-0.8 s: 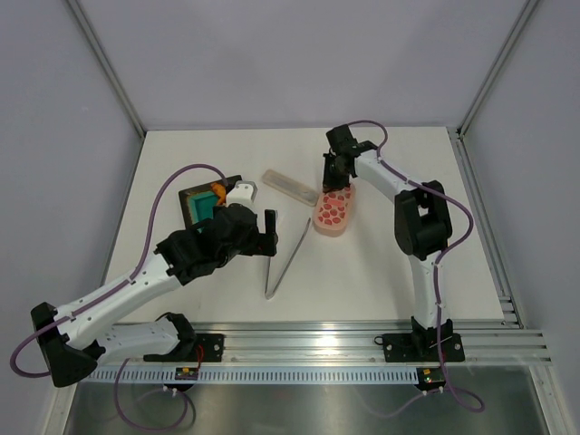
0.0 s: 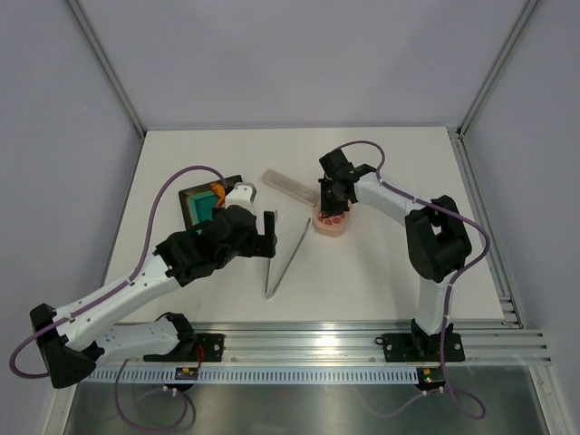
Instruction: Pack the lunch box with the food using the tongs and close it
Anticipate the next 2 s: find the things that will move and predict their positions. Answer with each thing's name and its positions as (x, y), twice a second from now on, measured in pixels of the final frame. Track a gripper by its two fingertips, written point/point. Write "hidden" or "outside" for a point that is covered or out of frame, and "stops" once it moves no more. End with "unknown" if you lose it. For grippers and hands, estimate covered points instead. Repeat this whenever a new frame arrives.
robot's left gripper: (242, 235)/(275, 239) (242, 236)/(275, 239) (241, 236)/(274, 240) (238, 235)/(271, 238) (224, 222)/(258, 223)
robot's right gripper: (323, 216)/(325, 216) (332, 195)/(334, 195) (339, 193)/(342, 193) (346, 173)/(374, 178) (389, 191)/(421, 203)

